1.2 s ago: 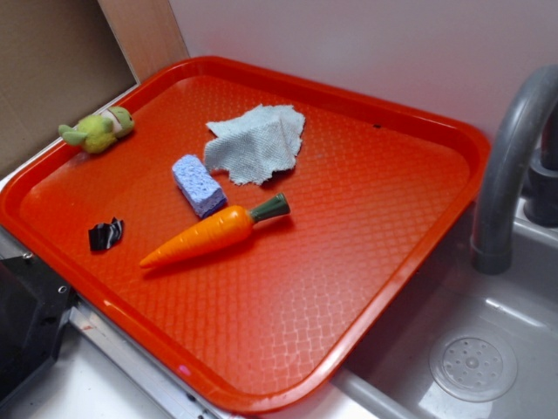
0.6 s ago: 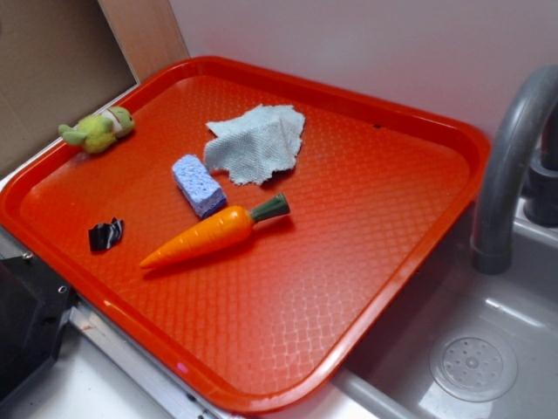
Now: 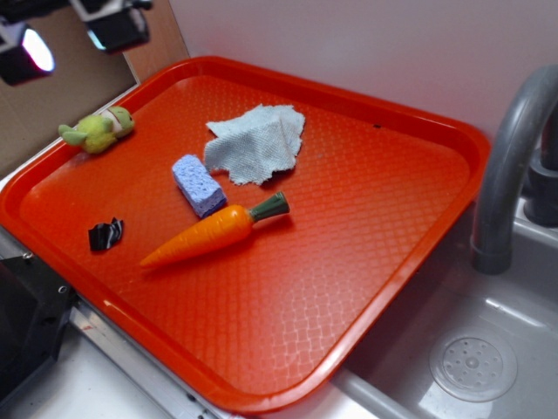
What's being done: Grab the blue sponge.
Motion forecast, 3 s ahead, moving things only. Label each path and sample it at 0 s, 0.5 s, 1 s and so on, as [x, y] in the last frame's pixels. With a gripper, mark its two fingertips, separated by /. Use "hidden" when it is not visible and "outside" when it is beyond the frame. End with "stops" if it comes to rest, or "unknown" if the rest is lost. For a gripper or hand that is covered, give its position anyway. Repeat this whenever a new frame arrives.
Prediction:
blue sponge: [199, 186] [199, 186] [199, 186] [199, 187] [199, 188] [192, 177] [151, 117]
black gripper: [48, 74]/[106, 51] [105, 122]/[167, 100] [135, 150]/[190, 131] [153, 165]/[199, 151] [170, 181]/[208, 171] [178, 181]/[207, 177] [145, 119]/[171, 125]

